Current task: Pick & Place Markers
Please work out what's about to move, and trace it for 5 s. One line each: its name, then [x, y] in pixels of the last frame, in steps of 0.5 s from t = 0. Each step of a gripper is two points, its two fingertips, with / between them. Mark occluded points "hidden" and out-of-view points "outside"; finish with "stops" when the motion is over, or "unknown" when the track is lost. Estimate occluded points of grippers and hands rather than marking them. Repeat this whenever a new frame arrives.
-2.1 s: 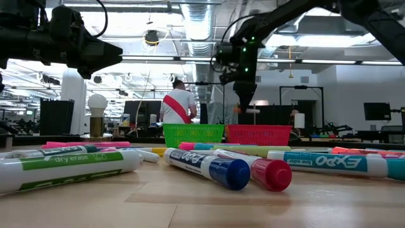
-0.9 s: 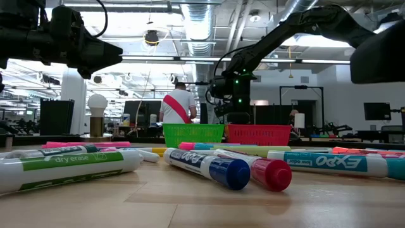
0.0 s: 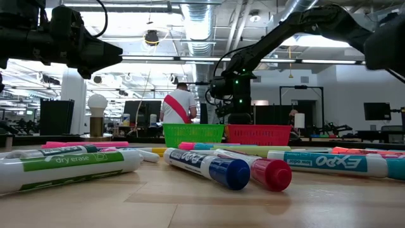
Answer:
robot's right gripper: [244, 145]/[244, 144] [236, 113]/[236, 112] [239, 74]/[239, 74] [241, 27]/[241, 29] outside/[244, 4] outside outside outside outside outside outside

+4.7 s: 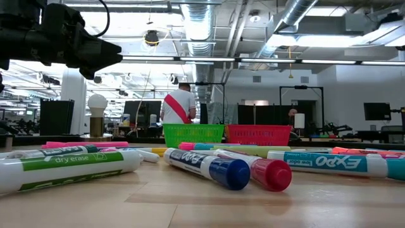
dark green Expo marker: [53, 153] [62, 153] stops

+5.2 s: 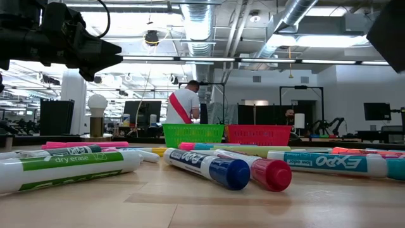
purple-capped marker: hidden hidden hidden hidden hidden hidden [282, 43] [269, 63] [265, 69] [258, 75] [250, 92]
robot's right gripper: outside outside outside outside outside [334, 0]/[335, 5] [278, 49]/[280, 51] [271, 67]/[273, 69] [265, 72]/[268, 73] [260, 71]/[262, 72] [249, 100]/[251, 101]

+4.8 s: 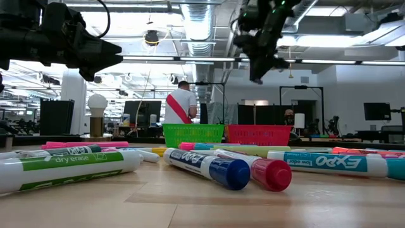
purple-capped marker: [254, 79] [244, 112] [242, 117] [244, 118] [245, 118] [246, 118] [246, 118] [246, 118] [247, 122] [249, 129] [250, 136]
robot's left gripper: [124, 59]/[122, 51] [125, 65]/[123, 58] [126, 72]/[123, 65] stops
robot's right gripper: [250, 84]/[253, 85] [244, 117]/[247, 117] [242, 120]/[244, 121] [243, 121]/[245, 121] [245, 121]/[247, 121] [245, 121]/[247, 121] [246, 122]/[247, 122] [246, 122]/[247, 122] [246, 122]/[247, 122] [252, 133]/[253, 133] [256, 140]/[257, 140]

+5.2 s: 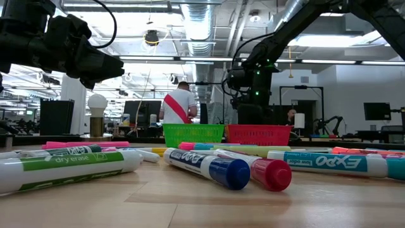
robot's right gripper: [253, 141]/[254, 140] [252, 138]/[253, 137] [245, 108]/[247, 109] [246, 80]/[249, 81] [249, 78]/[251, 79] [245, 74]/[247, 76] [245, 52]/[245, 55] [256, 34]/[255, 39] [263, 20]/[262, 26] [220, 3]/[223, 11] [206, 34]/[209, 41]

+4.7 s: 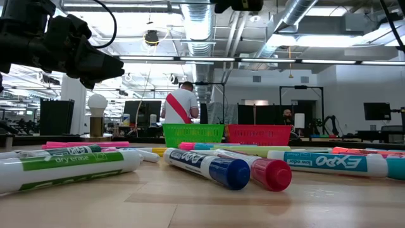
robot's right gripper: [216, 5]/[219, 13] [203, 57]/[206, 63] [204, 99]/[212, 108] [221, 108]/[228, 114] [204, 109]/[213, 114] [194, 110]/[207, 115] [213, 157]/[225, 155] [211, 160]/[220, 158] [212, 160]/[218, 159] [213, 160]/[217, 159] [212, 157]/[215, 157]

